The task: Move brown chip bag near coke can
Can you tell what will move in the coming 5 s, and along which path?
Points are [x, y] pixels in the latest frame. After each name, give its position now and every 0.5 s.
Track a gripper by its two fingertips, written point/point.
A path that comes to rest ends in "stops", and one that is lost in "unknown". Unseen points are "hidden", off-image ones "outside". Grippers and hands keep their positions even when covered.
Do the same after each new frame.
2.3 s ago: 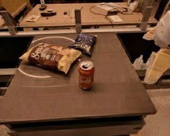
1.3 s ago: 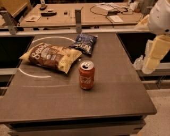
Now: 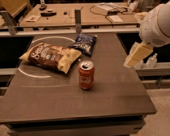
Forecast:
robot gripper: [128, 66]/[127, 59] [123, 62]/[123, 56] [113, 56]/[114, 50] [102, 52]/[104, 46] [92, 52]/[94, 46] [82, 52]/[84, 45] [74, 54]/[76, 47] [71, 58]/[73, 50] [67, 62]/[70, 54] [61, 60]/[65, 52] [60, 59]/[64, 51]

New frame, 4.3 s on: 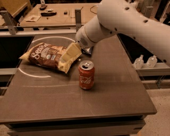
brown chip bag: [52, 57] [52, 57] [52, 57] [52, 57] [51, 57] [49, 57] [44, 57] [43, 54] [51, 51] [60, 49] [69, 46]
robot gripper: [62, 61]/[65, 52] [61, 60]/[64, 51] [57, 61]/[60, 52] [54, 63]/[58, 53] [53, 65]/[57, 54] [53, 66]/[56, 56] [53, 64]/[55, 58] [53, 58]/[55, 55] [60, 54]/[61, 51] [68, 51]/[69, 48] [76, 49]/[77, 46]

